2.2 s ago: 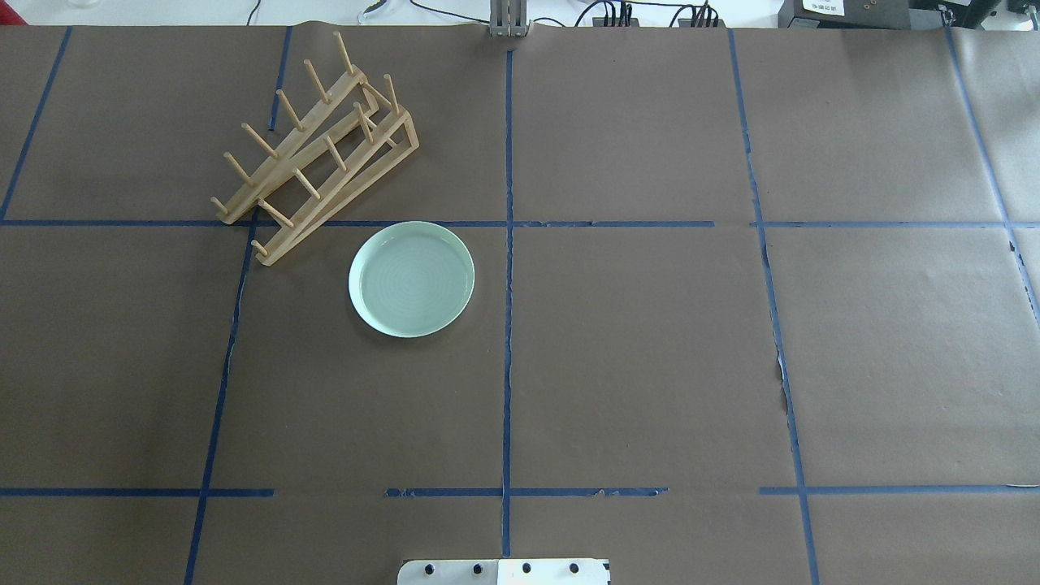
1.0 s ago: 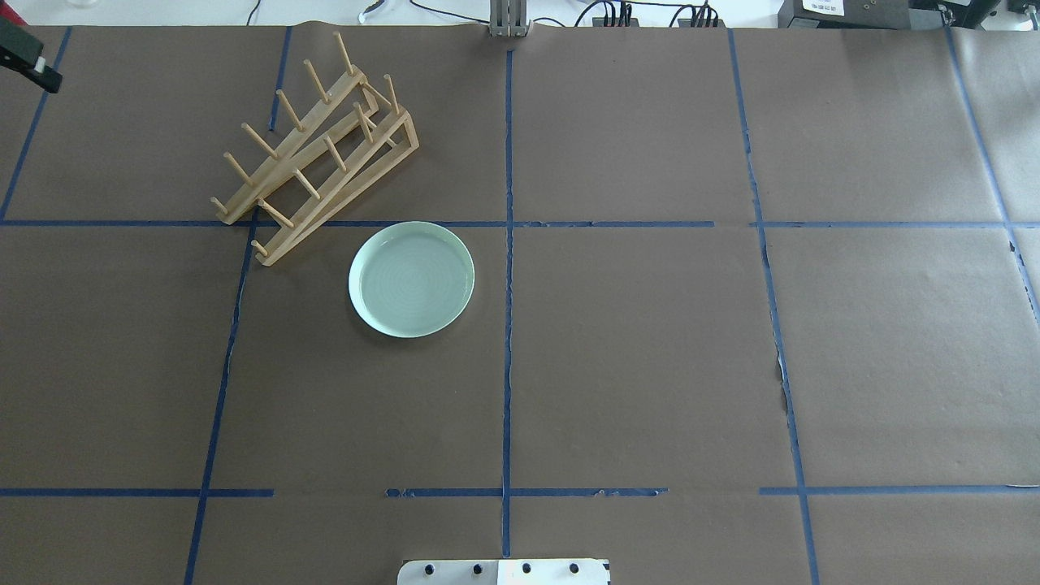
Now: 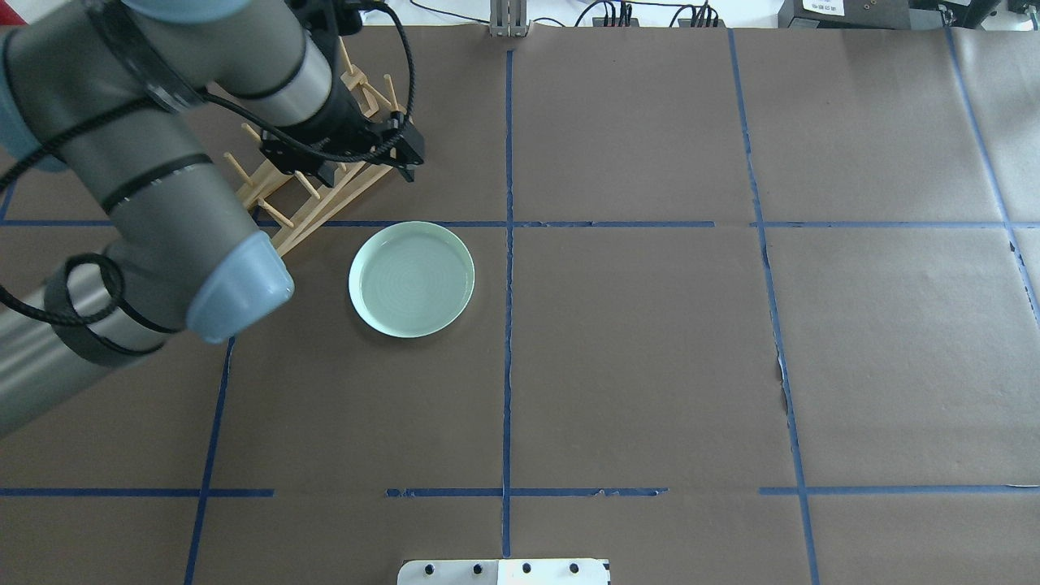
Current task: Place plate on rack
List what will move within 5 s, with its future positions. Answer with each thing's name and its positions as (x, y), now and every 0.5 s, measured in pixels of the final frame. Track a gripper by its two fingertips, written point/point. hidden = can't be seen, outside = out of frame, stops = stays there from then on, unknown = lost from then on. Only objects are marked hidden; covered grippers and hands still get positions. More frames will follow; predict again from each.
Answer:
pale green plate: (411, 280) (411, 280) (411, 280) (411, 280) (411, 280) (412, 280) (414, 280) (417, 272) (403, 238) (363, 167) (343, 111)
robot's left gripper: (337, 183)/(410, 179) (432, 263)/(498, 258) (448, 279)/(507, 278) (445, 280)/(502, 282) (450, 281)/(496, 282) (457, 282)/(489, 283) (468, 283)/(477, 283) (477, 272)/(479, 272) (472, 227)/(474, 227) (423, 126)/(425, 126) (378, 49)/(380, 47)

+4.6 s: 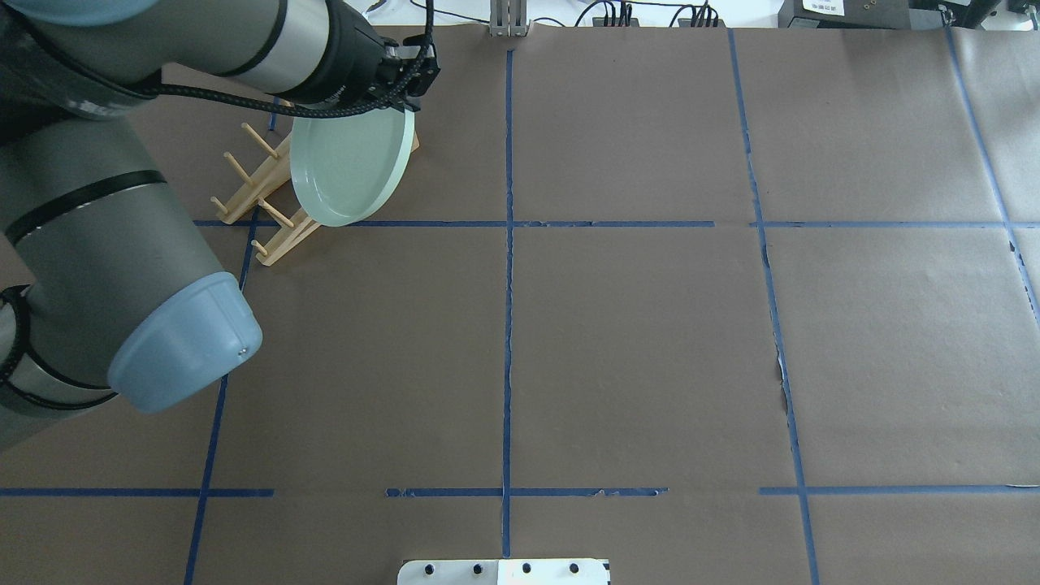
pale green plate: (353, 150) (341, 101) (355, 47) (350, 13) (328, 7) (323, 13) (329, 28) (338, 52) (344, 66) stops
robot's left gripper: (413, 107)/(415, 106) (370, 35)/(371, 34) outside outside outside outside outside outside (317, 17)/(317, 16) (318, 30)/(316, 10) (309, 52)/outside

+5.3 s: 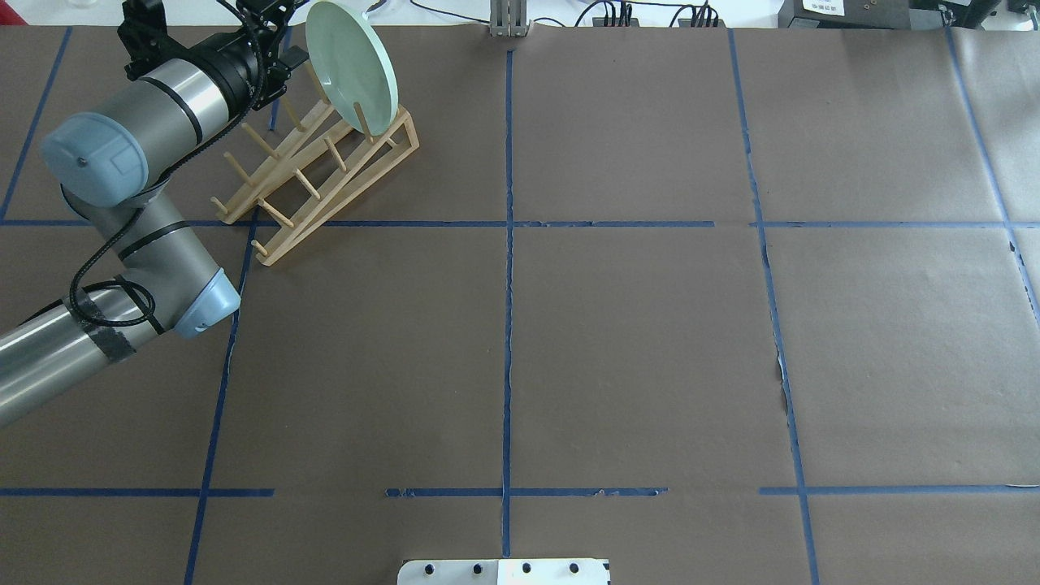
robot's left gripper: (303, 47)/outside (268, 49)/(304, 19) (198, 48)/(261, 47) (91, 39)/(161, 61) (3, 68)/(73, 95) outside outside outside outside stops

